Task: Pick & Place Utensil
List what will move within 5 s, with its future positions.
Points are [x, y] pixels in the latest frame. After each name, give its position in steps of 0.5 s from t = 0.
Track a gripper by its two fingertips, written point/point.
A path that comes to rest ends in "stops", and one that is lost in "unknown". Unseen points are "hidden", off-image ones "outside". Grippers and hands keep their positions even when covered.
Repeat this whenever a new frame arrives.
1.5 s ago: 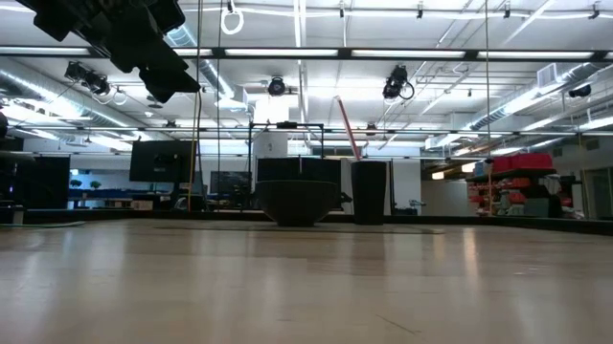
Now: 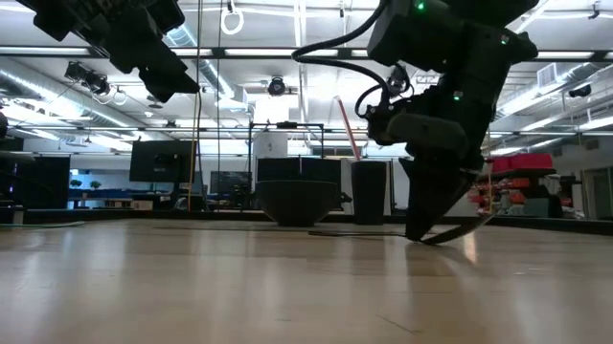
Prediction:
metal spoon: [402, 232] [385, 217] [368, 202] [351, 186] [319, 133] [306, 113] [306, 115] [304, 121] [293, 133] [286, 153] [284, 176]
robot's left gripper: [195, 89]/[182, 71] [195, 89]/[182, 71] [203, 79]/[190, 63] [223, 74]/[215, 60] [225, 97]/[226, 78] [251, 99]/[257, 71] [275, 104]/[284, 79] [277, 92]/[279, 87] [277, 94]/[277, 93] [276, 115]/[276, 115] [276, 147]/[276, 146]
robot's right gripper: [416, 238]/[418, 238] [390, 230]/[394, 229] [388, 248]/[389, 247] [351, 188]/[352, 188] [312, 119]/[312, 119] [303, 112]/[304, 112] [303, 115]/[304, 115] [303, 117]/[304, 117] [303, 83]/[317, 84] [304, 69]/[321, 72] [303, 69]/[319, 72]

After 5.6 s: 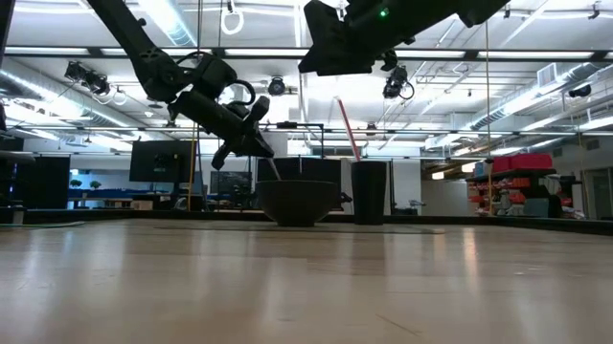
metal fork: [31, 226] [31, 226] [31, 226] [31, 226] [31, 226] [31, 226] [31, 226] [31, 226] [48, 217] [91, 197] [134, 176]
robot's left gripper: [275, 155]/[275, 155] [270, 164]/[271, 163] [268, 168]/[270, 166] [265, 170]/[272, 166] [258, 177]/[267, 172] [213, 170]/[222, 166] [94, 164]/[101, 163] outside/[1, 203] outside [13, 230]/[13, 230] [130, 180]/[130, 180]
robot's right gripper: [302, 69]/[318, 72] [302, 69]/[318, 73] [302, 70]/[318, 73] [302, 70]/[318, 73] [302, 71]/[319, 74] [303, 73]/[319, 76] [302, 78]/[318, 80] [303, 81]/[319, 82] [303, 80]/[319, 82] [304, 83]/[319, 84] [330, 43]/[344, 46]

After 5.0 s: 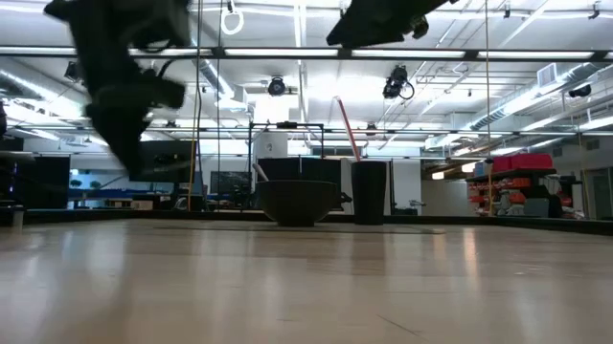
metal fork: [134, 176] [264, 122] [325, 134] [329, 161] [326, 178] [326, 179] [327, 179] [326, 180] [324, 187] stops
robot's left gripper: [130, 180]/[130, 180] [275, 115]/[275, 115] [335, 132]/[335, 133] [323, 165]/[323, 165] [322, 185]/[322, 185] [322, 185]/[322, 185] [324, 184]/[325, 185] [322, 187]/[322, 187] [324, 185]/[323, 186] [316, 175]/[316, 176] [280, 125]/[278, 121]
robot's right gripper: [330, 43]/[344, 46] [353, 17]/[366, 20] [359, 12]/[372, 16] [360, 15]/[373, 18] [359, 15]/[373, 18] [359, 15]/[373, 18] [359, 15]/[373, 18] [357, 14]/[369, 18] stops

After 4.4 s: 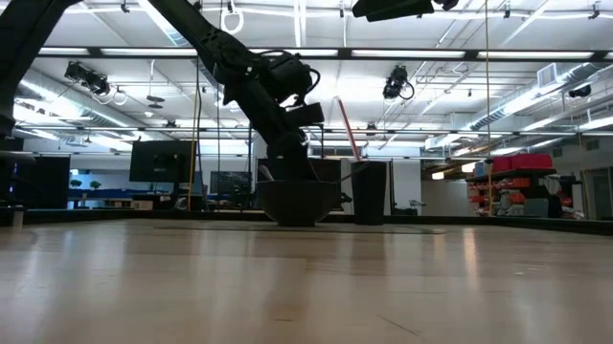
robot's left gripper: [319, 183]/[318, 184] [285, 133]/[284, 130] [243, 104]/[240, 98] [200, 45]/[195, 38] [164, 30]/[159, 22] [158, 43]/[152, 35] [158, 53]/[153, 46] stops
robot's right gripper: [357, 14]/[369, 18] [356, 14]/[368, 18] [347, 26]/[360, 32] [315, 28]/[324, 41] [297, 23]/[305, 40] [325, 7]/[325, 28] [452, 29]/[440, 52] [487, 47]/[484, 50] [481, 64]/[480, 65] stops

